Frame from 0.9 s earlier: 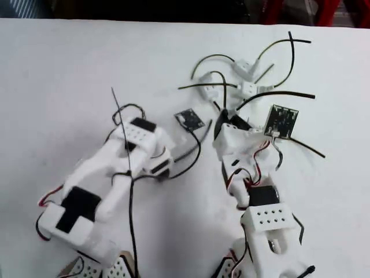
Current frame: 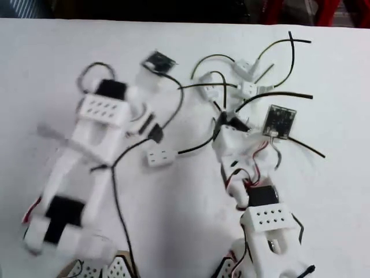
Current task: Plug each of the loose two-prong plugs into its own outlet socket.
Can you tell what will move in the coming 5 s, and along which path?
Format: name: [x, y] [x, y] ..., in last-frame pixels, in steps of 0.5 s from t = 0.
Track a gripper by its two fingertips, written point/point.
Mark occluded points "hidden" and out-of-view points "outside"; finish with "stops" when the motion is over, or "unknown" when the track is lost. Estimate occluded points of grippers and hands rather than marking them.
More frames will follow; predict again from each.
white two-prong plug with black cord: [230, 118] [169, 145] [153, 149] [156, 149] [157, 153] [159, 158] [158, 160] hidden hidden hidden hidden
left gripper: [158, 140]/[146, 125] [108, 154]/[90, 150] [101, 174]/[83, 173] stops
right gripper: [223, 112]/[235, 118] [162, 140]/[176, 141] [146, 148]/[160, 145] [149, 147]/[162, 145] [150, 152]/[163, 149] [153, 158]/[165, 155] stops

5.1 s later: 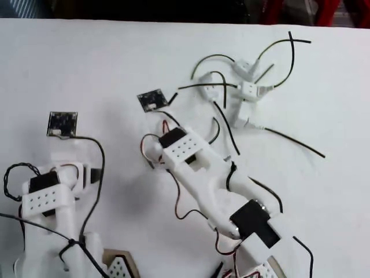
white outlet socket with black cord: [162, 158] [174, 144] [187, 130] [190, 127] stops
left gripper: [102, 174]/[84, 174] [102, 174]/[84, 174] [102, 174]/[84, 174] [102, 174]/[84, 174] [102, 174]/[84, 174] [102, 174]/[84, 174] [103, 172]/[84, 172] [111, 177]/[93, 176] [120, 183]/[101, 181] [122, 189]/[103, 186] [123, 194]/[104, 190]
right gripper: [153, 160]/[165, 155] [172, 137]/[184, 133] [190, 114]/[203, 110] [206, 119]/[220, 115] [217, 143]/[231, 140] [216, 161]/[230, 159] [214, 171]/[228, 170] [218, 182]/[231, 181] [221, 192]/[234, 191] stops

